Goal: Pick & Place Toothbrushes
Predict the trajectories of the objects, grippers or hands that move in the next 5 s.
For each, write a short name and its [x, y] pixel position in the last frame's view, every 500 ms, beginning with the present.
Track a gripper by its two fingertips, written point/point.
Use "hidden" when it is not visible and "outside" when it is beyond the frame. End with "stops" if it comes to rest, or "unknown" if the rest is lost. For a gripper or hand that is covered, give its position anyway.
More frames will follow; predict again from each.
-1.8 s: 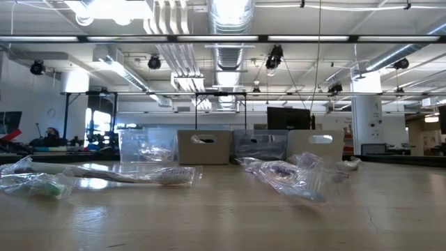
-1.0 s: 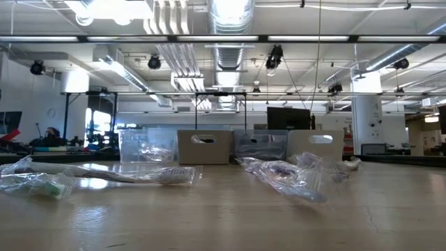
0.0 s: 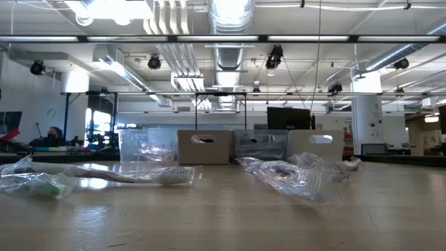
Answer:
wrapped blue toothbrush: hidden hidden [296, 7] [296, 50] [296, 87] [297, 108] [299, 121] [302, 131] [304, 137] hidden hidden
robot's right gripper: outside outside outside [297, 52]/[297, 52] [294, 86]/[294, 86] [296, 109]/[296, 109] [300, 121]/[300, 121] [300, 136]/[301, 136] [304, 145]/[304, 145] [307, 153]/[308, 153] [303, 144]/[307, 145]

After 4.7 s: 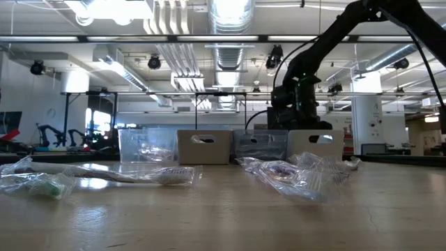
robot's left gripper: outside outside outside outside outside outside outside [153, 15]/outside [134, 42]/[123, 26] [132, 85]/[113, 71] [134, 106]/[112, 93]
robot's right gripper: [308, 153]/[308, 153] [302, 132]/[308, 134] [312, 96]/[317, 99] [320, 46]/[321, 48] [339, 10]/[339, 10] outside [346, 14]/[345, 16] [370, 3]/[370, 3] outside outside outside

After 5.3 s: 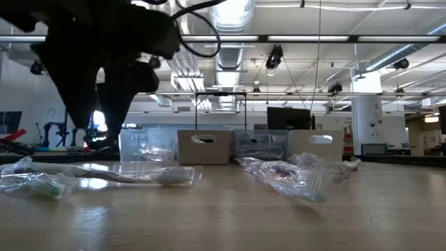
wrapped black and white toothbrush: [108, 173] [108, 173] [109, 173] [116, 166] [141, 117] [220, 26] [223, 15] [226, 3] [226, 33] [216, 72] [208, 107]
robot's left gripper: [114, 129]/[86, 121] [108, 159]/[76, 158] [102, 176]/[82, 177] [101, 177]/[97, 177] [127, 123]/[124, 123] [234, 15]/[235, 13] outside outside [224, 30]/[225, 29] [209, 72]/[211, 71] [206, 107]/[208, 106]

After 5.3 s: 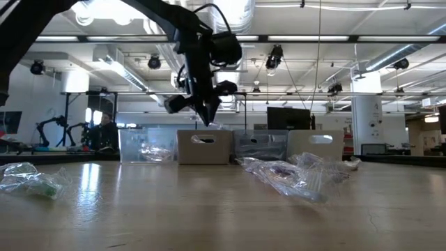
wrapped black and white toothbrush: [208, 125] [204, 134] [201, 139] hidden hidden hidden hidden hidden hidden hidden hidden
clear plastic bin: [149, 146] [149, 146] [148, 146] [147, 146] [147, 146] [147, 146] [147, 146] [147, 146] [147, 146] [137, 146] [129, 146]
beige bin: [204, 147] [204, 147] [204, 147] [203, 147] [203, 147] [203, 147] [203, 147] [203, 147] [203, 147] [193, 147] [185, 146]
robot's left gripper: [206, 122]/[207, 122] [202, 131]/[203, 130] [194, 140]/[195, 140] [199, 142]/[201, 141] [199, 143]/[210, 139] [216, 124]/[229, 117] [206, 96]/[216, 92] [218, 110]/[226, 105] [217, 131]/[223, 128] [205, 143]/[210, 141] [209, 122]/[215, 120]

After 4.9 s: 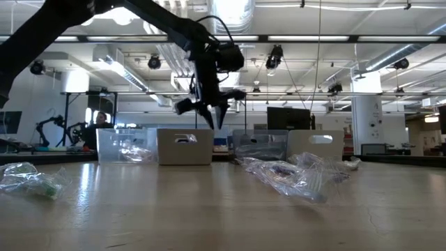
beige bin: [185, 146] [185, 146] [185, 146] [185, 146] [185, 146] [185, 146] [185, 146] [185, 146] [196, 147] [202, 147] [205, 147]
robot's left gripper: [211, 128]/[216, 127] [195, 120]/[201, 119] [191, 135]/[197, 134] [186, 144]/[192, 143] [180, 146]/[186, 146] [189, 137]/[196, 136] [185, 144]/[199, 143] [188, 144]/[193, 144] [200, 137]/[202, 136] [199, 127]/[201, 127] [190, 139]/[192, 139]

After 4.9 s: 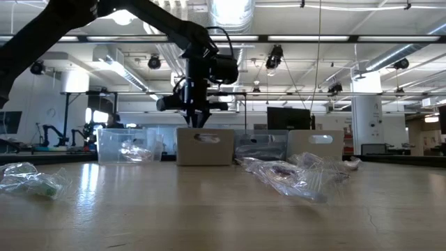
clear plastic bin: [129, 146] [129, 146] [129, 146] [129, 146] [129, 146] [137, 146] [148, 146] [157, 146] [161, 146] stops
beige bin: [205, 147] [204, 147] [203, 147] [203, 147] [203, 147] [204, 147] [205, 147] [212, 147] [216, 147] stops
clear plastic bin: [261, 146] [261, 146] [261, 146] [261, 146] [261, 146] [261, 146] [261, 146] [267, 146] [271, 146] stops
beige bin: [314, 146] [314, 146] [314, 146] [314, 146] [314, 146] [314, 146] [314, 146] [321, 146] [325, 146] stops
robot's left gripper: [191, 135]/[192, 135] [189, 148]/[192, 148] [193, 132]/[206, 130] [138, 81]/[149, 83] [107, 87]/[107, 87] [94, 122]/[94, 122] [118, 143]/[118, 143] [140, 143]/[140, 143] [174, 81]/[174, 81] [215, 66]/[215, 66] [214, 129]/[214, 129]

